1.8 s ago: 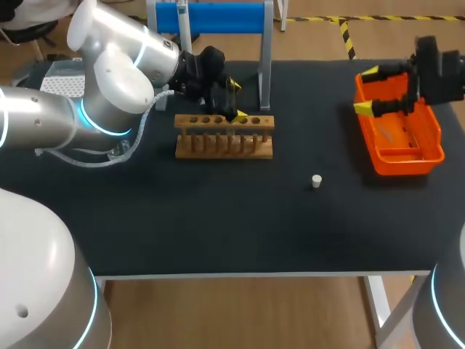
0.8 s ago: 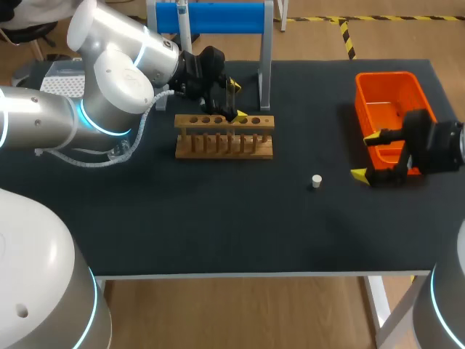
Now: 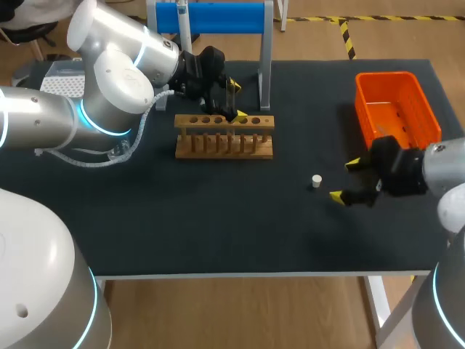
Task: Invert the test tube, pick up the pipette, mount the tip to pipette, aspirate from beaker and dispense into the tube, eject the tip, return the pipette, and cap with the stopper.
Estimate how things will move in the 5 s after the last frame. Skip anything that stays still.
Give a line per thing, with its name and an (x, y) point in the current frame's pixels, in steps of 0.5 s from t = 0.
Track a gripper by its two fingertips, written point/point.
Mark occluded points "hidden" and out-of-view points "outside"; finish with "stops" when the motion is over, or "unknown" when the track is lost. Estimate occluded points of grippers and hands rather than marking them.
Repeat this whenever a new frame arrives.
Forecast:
robot's right gripper: (330, 195)/(344, 170) (324, 192)/(334, 173) (318, 193)/(329, 176) (314, 189)/(322, 176) (312, 188)/(320, 177) (310, 187)/(318, 176) (310, 185)/(318, 174) (310, 186)/(317, 176) (310, 186)/(316, 176) stops

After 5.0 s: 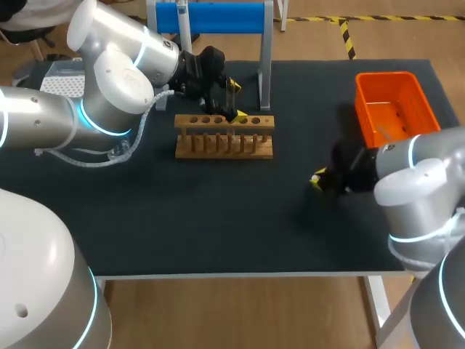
small white stopper: (315, 180) (314, 156) (322, 131) (330, 110) (320, 106) (284, 87) (263, 80) (247, 76) (237, 75) (235, 75) (233, 76)
robot's right gripper: (311, 183)/(314, 178) (309, 160)/(312, 155) (310, 118)/(312, 113) (325, 113)/(327, 108) (316, 109)/(317, 104) (281, 90)/(281, 86) (254, 82)/(254, 78) (241, 78)/(242, 74) (233, 78)/(233, 73) (230, 81)/(230, 76) (229, 77)/(229, 72)

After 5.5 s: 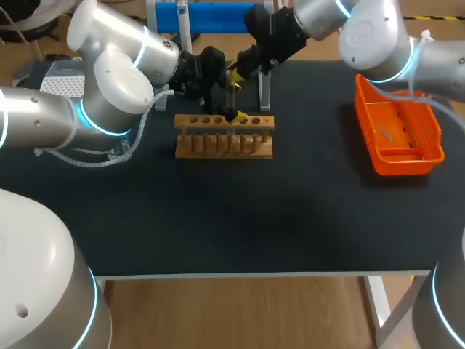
robot's left gripper: (240, 91)/(246, 115) (240, 91)/(246, 115) (240, 91)/(246, 115) (240, 91)/(246, 115) (240, 91)/(246, 115) (240, 91)/(246, 115) (240, 91)/(246, 115) (239, 90)/(245, 115) (234, 91)/(241, 115) (222, 89)/(231, 113) (210, 93)/(222, 117)
robot's right gripper: (227, 79)/(227, 74) (226, 77)/(226, 73) (225, 78)/(226, 73) (226, 81)/(226, 76) (226, 84)/(227, 79) (228, 88)/(229, 78) (239, 92)/(239, 68) (258, 98)/(252, 72) (256, 108)/(249, 81) (252, 107)/(245, 78) (249, 101)/(242, 72)

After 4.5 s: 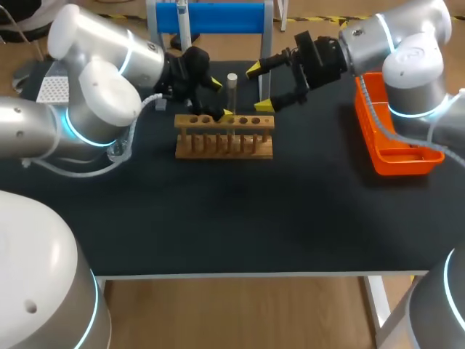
robot's left gripper: (222, 89)/(231, 113) (210, 93)/(222, 117) (210, 92)/(222, 116) (210, 92)/(222, 116) (210, 92)/(222, 116) (215, 89)/(226, 114) stops
robot's right gripper: (252, 107)/(245, 78) (249, 101)/(242, 72) (243, 89)/(237, 61) (237, 74)/(234, 65) (231, 69)/(231, 69) (231, 70)/(231, 70) (231, 73)/(231, 73) (229, 72)/(229, 72) (227, 72)/(227, 72) stops

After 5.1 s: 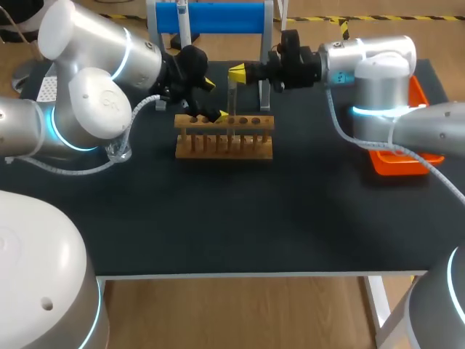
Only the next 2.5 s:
robot's right gripper: (226, 75)/(226, 75) (225, 70)/(225, 70) (235, 57)/(233, 48) (281, 63)/(280, 36) (310, 89)/(312, 59) (309, 91)/(313, 60)

